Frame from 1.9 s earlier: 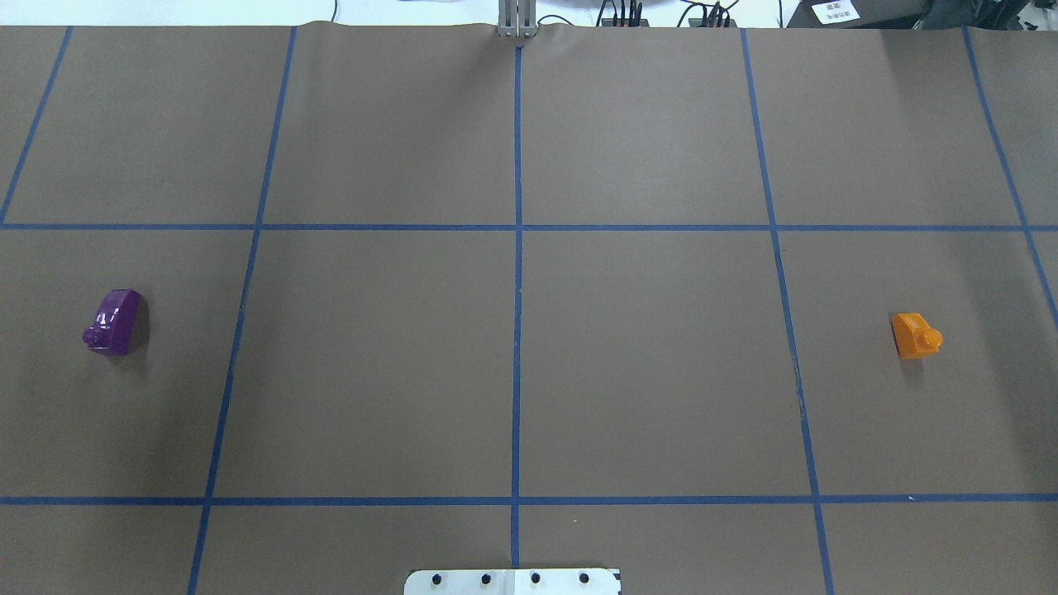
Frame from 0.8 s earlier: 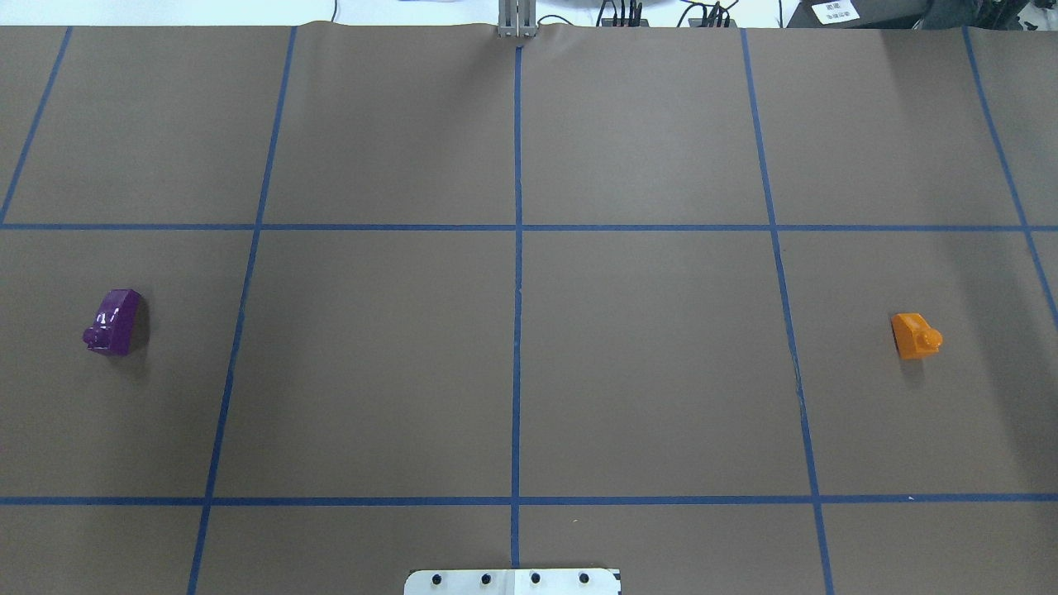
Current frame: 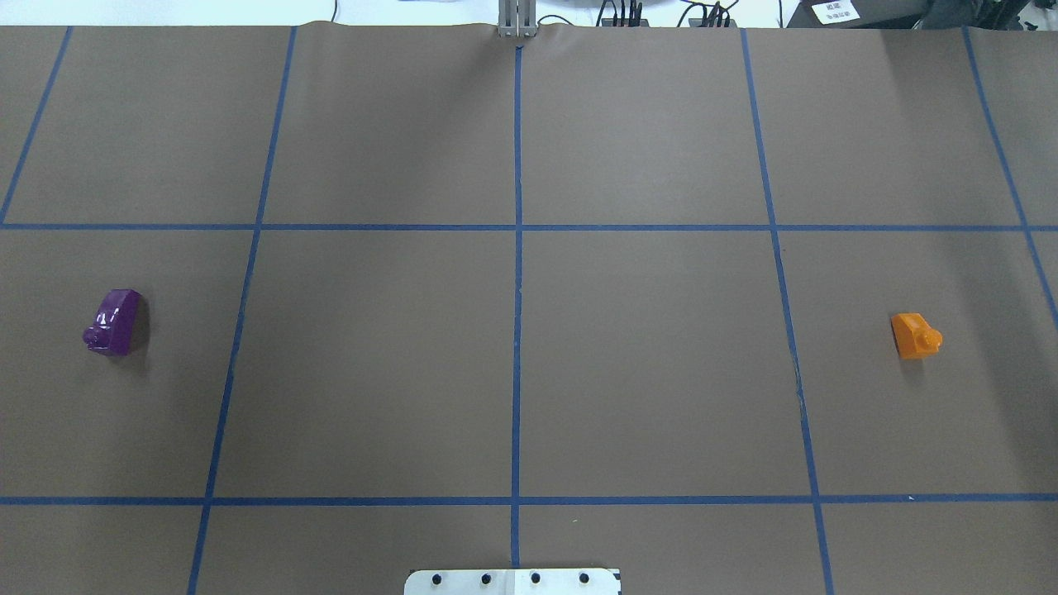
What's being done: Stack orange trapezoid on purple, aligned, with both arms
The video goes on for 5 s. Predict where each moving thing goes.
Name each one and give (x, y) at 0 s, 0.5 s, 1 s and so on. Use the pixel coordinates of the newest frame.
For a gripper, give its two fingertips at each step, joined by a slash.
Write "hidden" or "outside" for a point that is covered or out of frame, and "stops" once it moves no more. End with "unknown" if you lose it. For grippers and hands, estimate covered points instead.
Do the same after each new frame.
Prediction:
purple trapezoid block: (114, 322) (114, 322) (114, 322) (114, 322) (114, 322) (115, 323) (118, 324) (146, 311) (224, 281) (375, 247) (468, 248)
robot's left gripper: outside outside/(23, 279) (7, 320)/(78, 319) (49, 326)/(116, 328) (76, 322)/(140, 324) (88, 321)/(146, 324) (108, 325)/(135, 326) (129, 323)/(151, 324) (234, 278)/(258, 281) (385, 242)/(408, 249) (485, 240)/(506, 249)

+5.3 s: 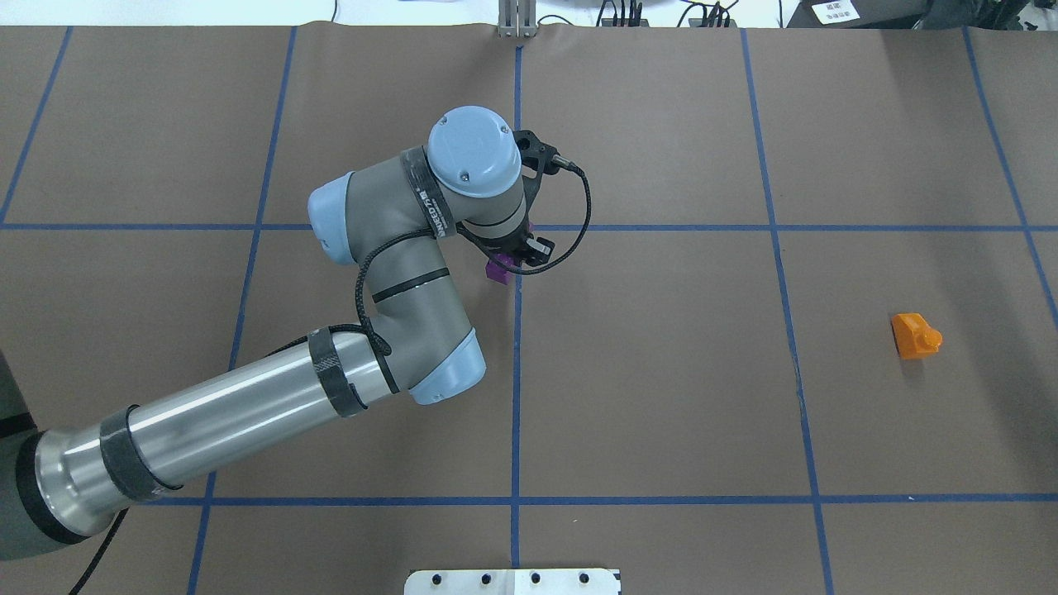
robot's left gripper: (499, 252)/(519, 261) (503, 263)/(523, 272) (507, 257)/(537, 271) (498, 231)/(550, 254) (470, 189)/(527, 207) (370, 183)/(432, 199) (338, 186)/(401, 201) stops
robot's right gripper: outside outside outside outside outside (1021, 217)/outside (956, 291)/(1022, 292) (909, 322)/(971, 321) (879, 334)/(938, 333) (879, 338)/(934, 337) (889, 341)/(920, 340)

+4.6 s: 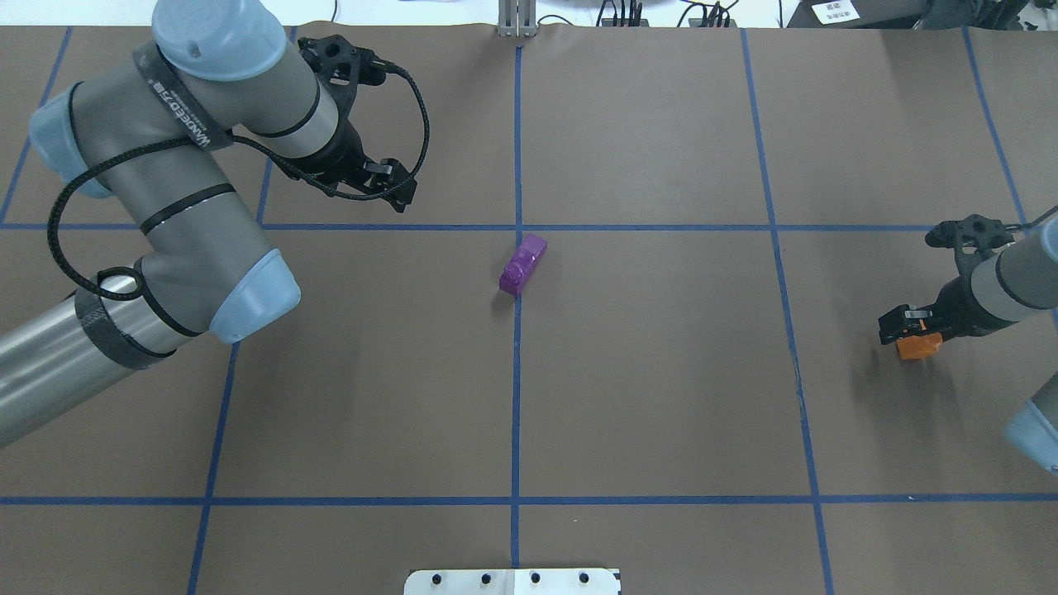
orange trapezoid block: (917, 337) (916, 337) (902, 313) (840, 269) (702, 235) (580, 234) (530, 241) (516, 249) stops
robot's left gripper: (337, 189)/(400, 204) (337, 190)/(400, 205) (337, 189)/(400, 203) (298, 178)/(361, 194) (183, 159)/(243, 181) (86, 153)/(147, 178) stops
robot's right gripper: (880, 339)/(933, 337) (892, 341)/(916, 340) (884, 323)/(905, 324) (825, 271)/(846, 274) (681, 232)/(705, 239) (544, 229)/(566, 240) (524, 235)/(544, 247) (502, 246)/(522, 258) stops

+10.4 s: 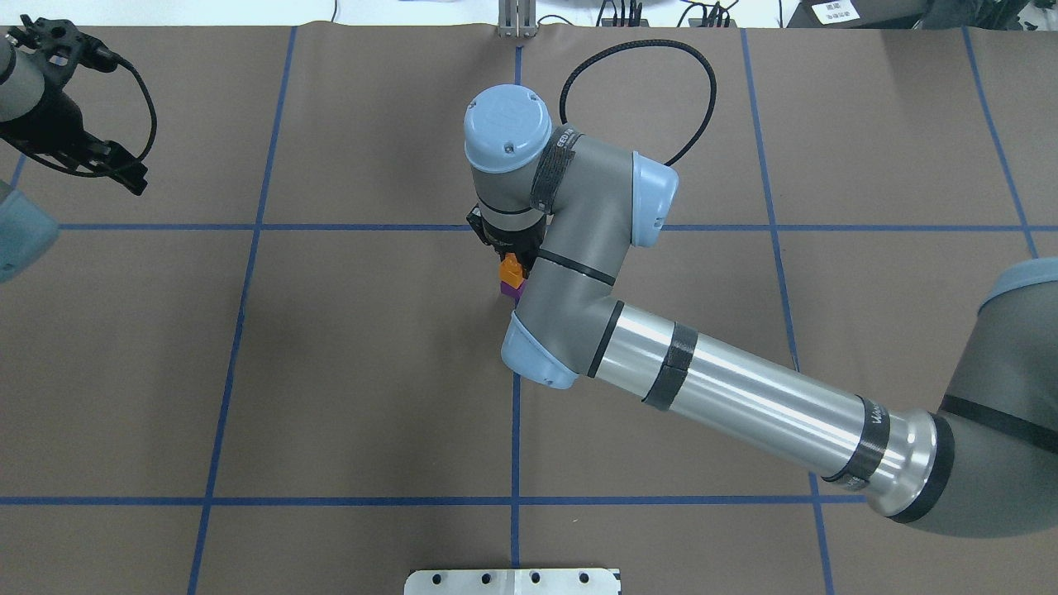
robot's left gripper: (79, 164)/(139, 188) (79, 164)/(139, 188) (79, 164)/(139, 188) (79, 164)/(139, 187) (80, 163)/(140, 187) (68, 169)/(128, 193) (41, 193)/(102, 216) outside/(42, 201) outside outside outside
robot's right gripper: (507, 262)/(526, 273) (506, 265)/(525, 276) (503, 266)/(522, 277) (498, 261)/(527, 278) (483, 240)/(535, 271) (516, 198)/(574, 230) (669, 168)/(732, 186) (843, 171)/(907, 168) (1008, 200)/outside outside outside

